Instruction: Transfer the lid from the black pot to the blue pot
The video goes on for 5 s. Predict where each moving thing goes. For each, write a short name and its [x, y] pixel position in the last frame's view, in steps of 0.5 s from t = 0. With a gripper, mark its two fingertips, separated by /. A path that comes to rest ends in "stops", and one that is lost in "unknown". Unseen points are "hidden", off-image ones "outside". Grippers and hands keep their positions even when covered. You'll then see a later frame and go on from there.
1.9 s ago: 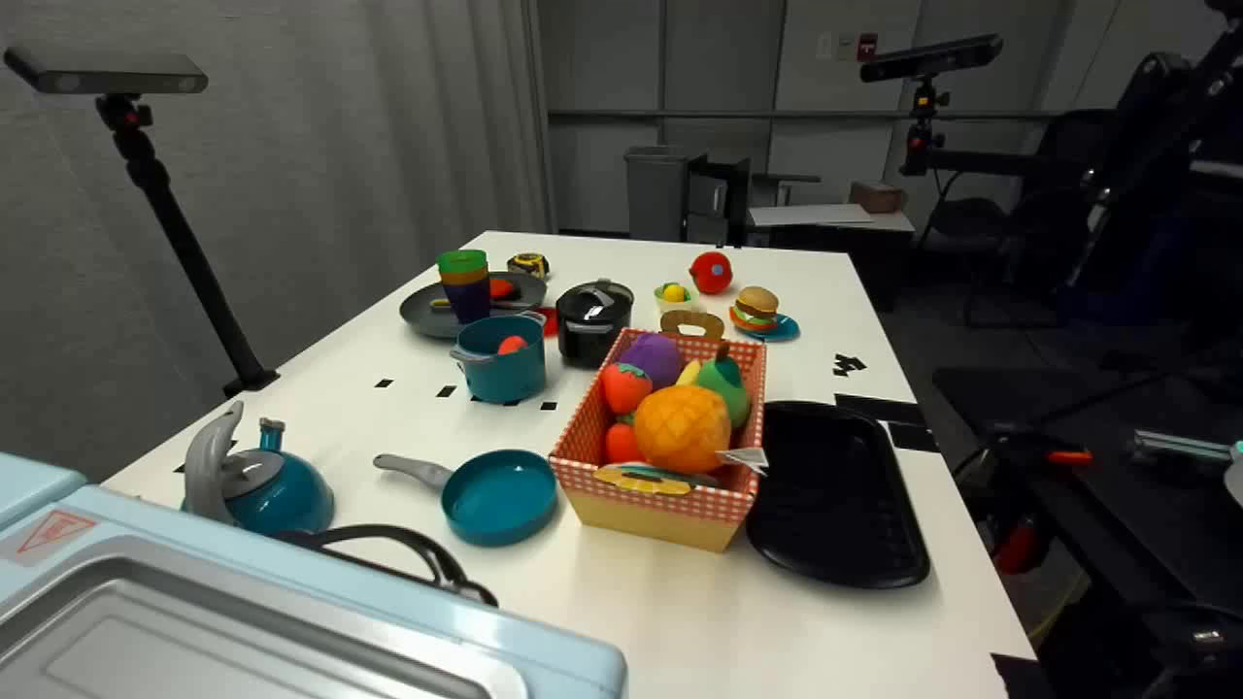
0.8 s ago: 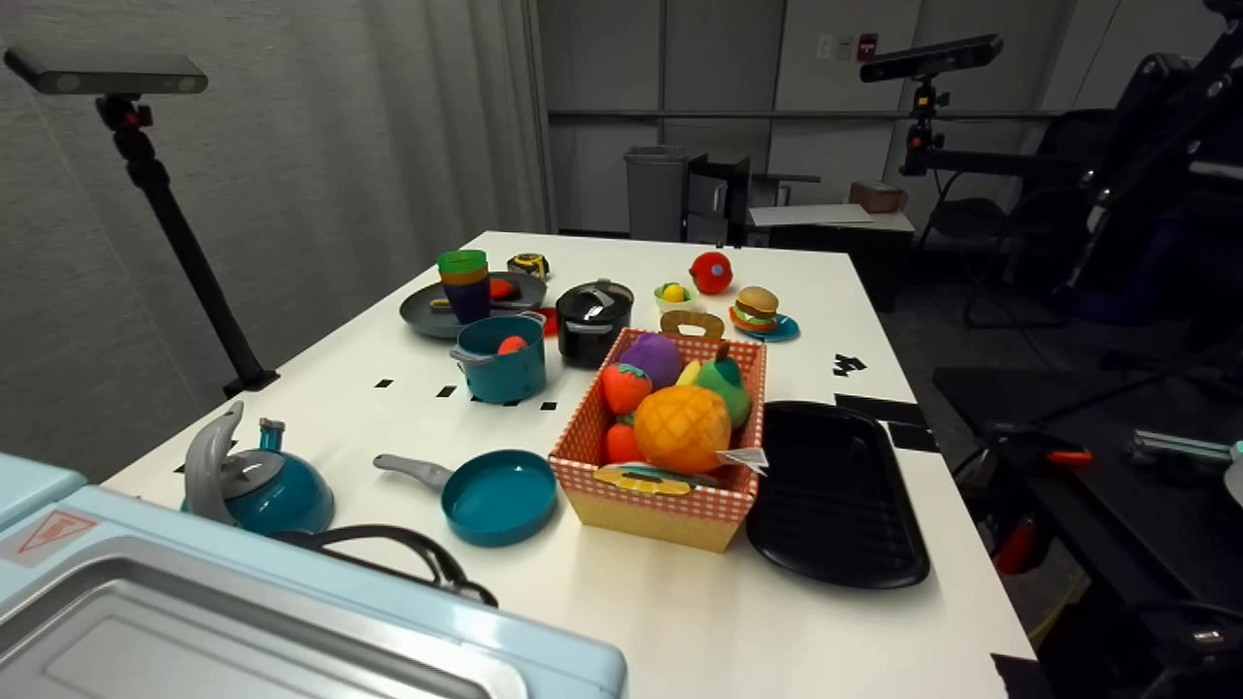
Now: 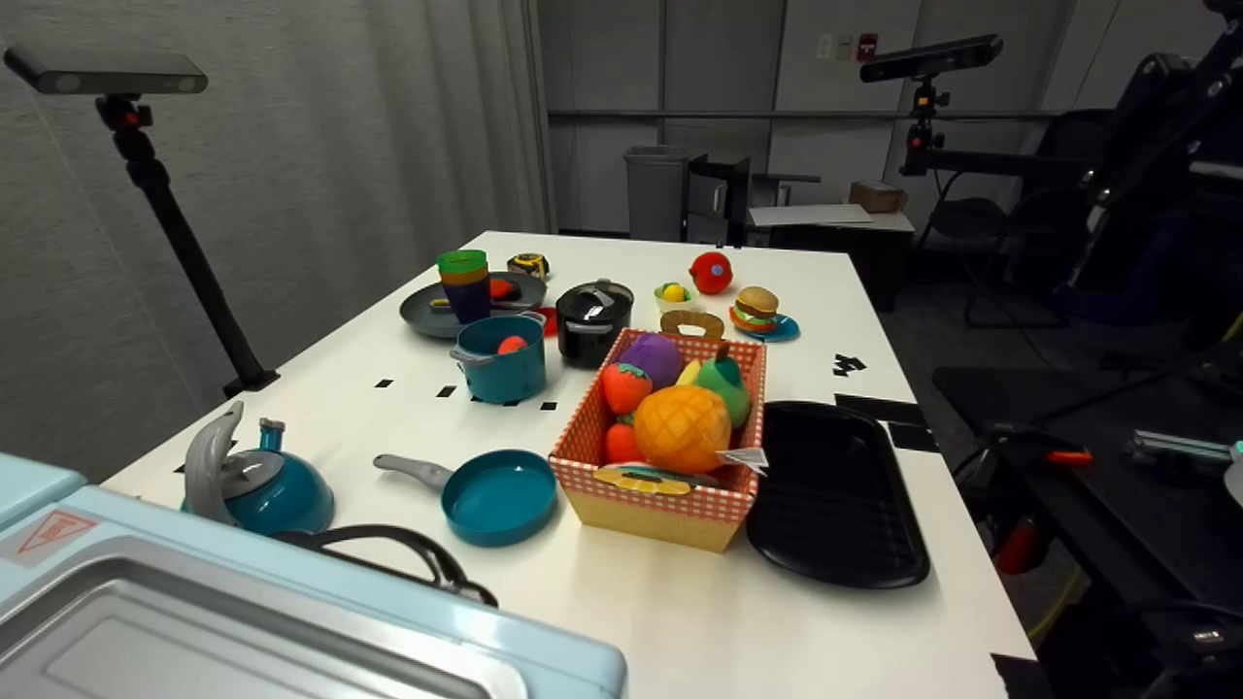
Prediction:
black robot gripper: outside outside outside outside [928, 381]/[964, 329] [826, 377]/[863, 323] [724, 372]/[762, 318] [656, 353]/[694, 302] [635, 260]/[676, 221] [630, 251]/[670, 216] [621, 292]/[668, 256]

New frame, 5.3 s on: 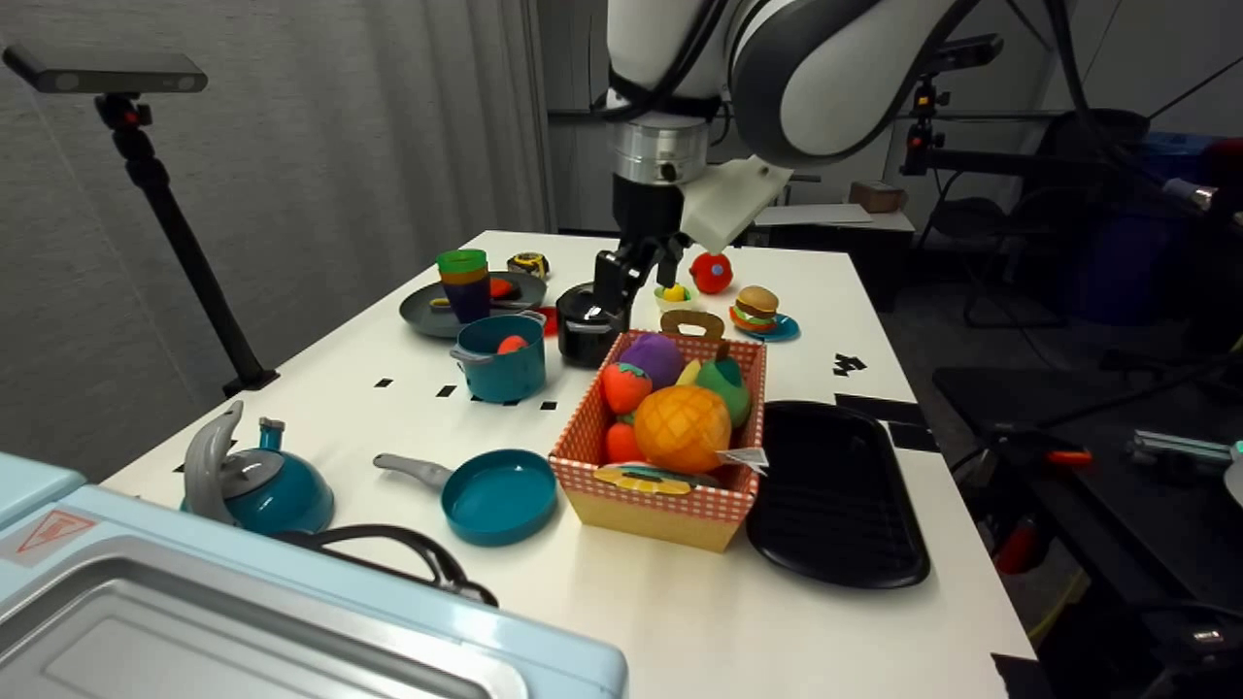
black robot gripper: [616, 322]/[666, 285] [611, 336]/[662, 296] [606, 334]/[658, 296] [580, 316]/[638, 284] [563, 303]/[622, 275] [555, 304]/[614, 277] [544, 309]/[604, 284] [551, 305]/[609, 279] [559, 305]/[614, 277] [563, 310]/[611, 283] [566, 307]/[601, 287]

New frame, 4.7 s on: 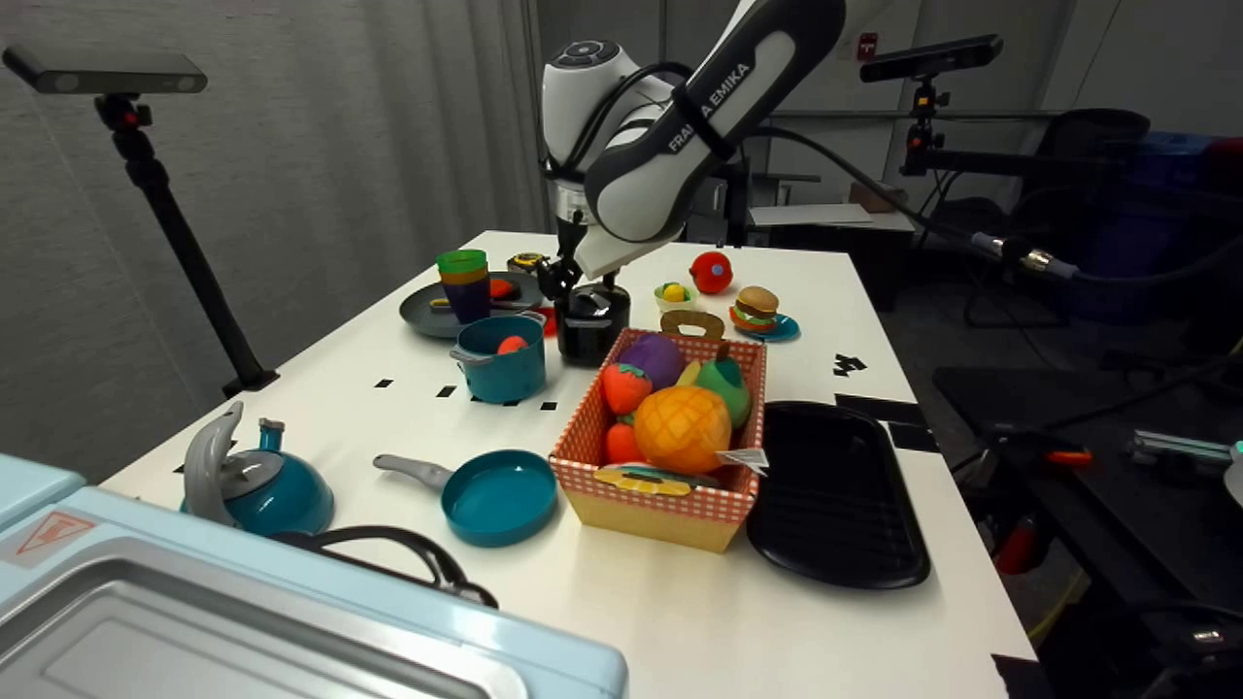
glass pot lid: [592, 303] [588, 300] [580, 299] [549, 313] [518, 327] [491, 341] [480, 347] [490, 337] stops
black robot gripper: [563, 313]/[608, 287] [568, 302]/[595, 287] [569, 295]/[581, 289] [538, 309]/[551, 302] [508, 323]/[521, 315] [482, 337]/[495, 329] [472, 343]/[485, 335] [479, 334]/[493, 327] [478, 332]/[505, 320] [469, 334]/[517, 316] [459, 330]/[524, 308]

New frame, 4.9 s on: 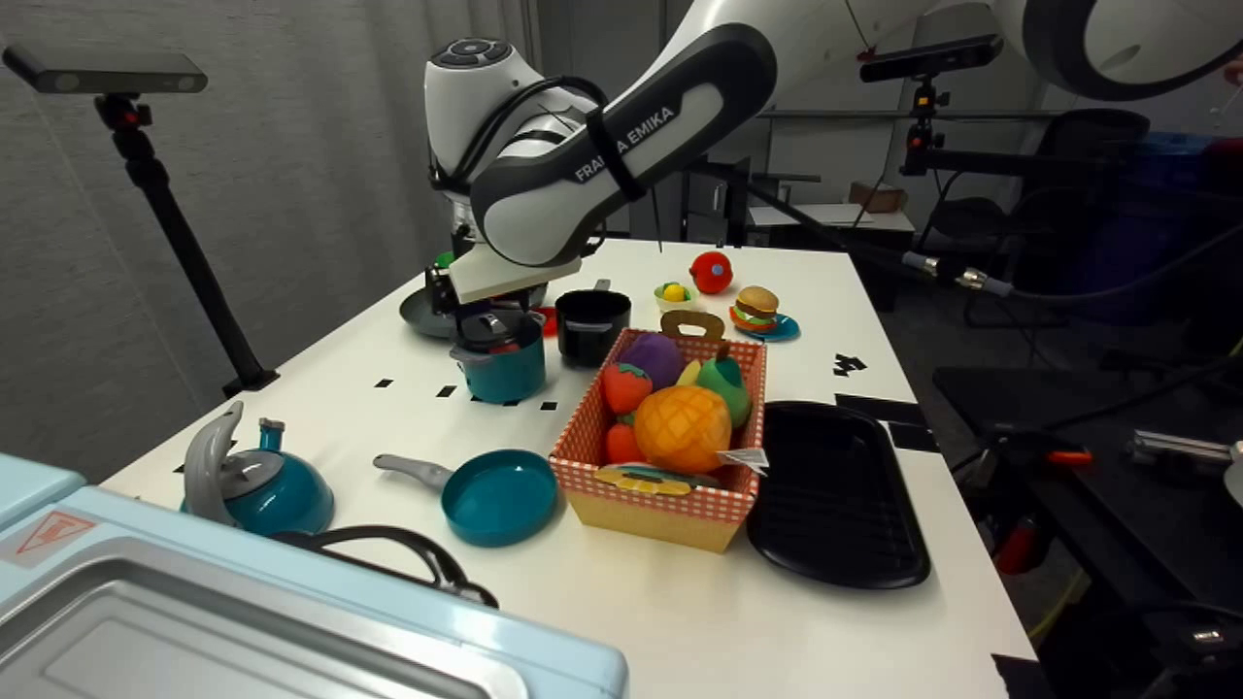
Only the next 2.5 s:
black robot gripper: [462, 336]/[526, 313] [451, 314]/[519, 296] [458, 274]/[526, 259] [482, 239]/[546, 227] [535, 221]/[588, 212] [590, 218]/[632, 204]

